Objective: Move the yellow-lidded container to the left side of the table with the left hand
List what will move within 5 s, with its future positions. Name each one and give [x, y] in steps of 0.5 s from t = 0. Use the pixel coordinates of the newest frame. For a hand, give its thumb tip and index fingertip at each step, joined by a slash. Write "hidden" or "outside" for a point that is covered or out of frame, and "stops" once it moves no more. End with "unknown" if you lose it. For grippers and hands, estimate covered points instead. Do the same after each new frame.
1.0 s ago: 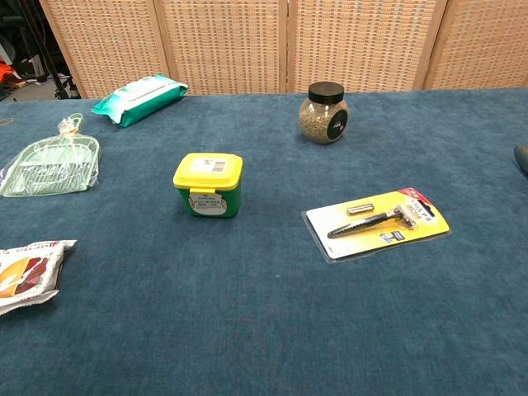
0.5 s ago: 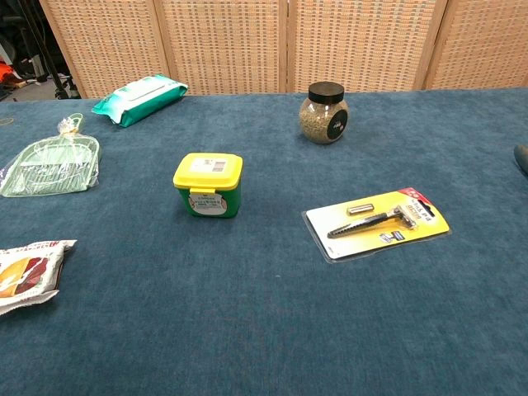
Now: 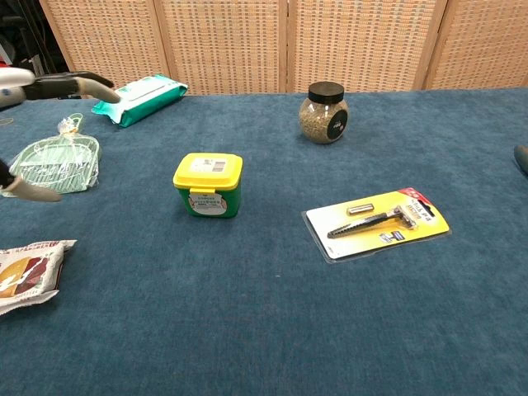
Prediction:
green container with yellow lid: [209, 185] [209, 185] [207, 185] [161, 174] [54, 144] [6, 185] [2, 215] [2, 215] [2, 215] [2, 215] hidden
left robot hand: [59, 198]/[119, 100] [163, 205]/[203, 122] [196, 205]/[226, 141] [150, 192]/[180, 143] [27, 166]/[70, 109] outside [0, 231]/[12, 173] outside outside outside outside

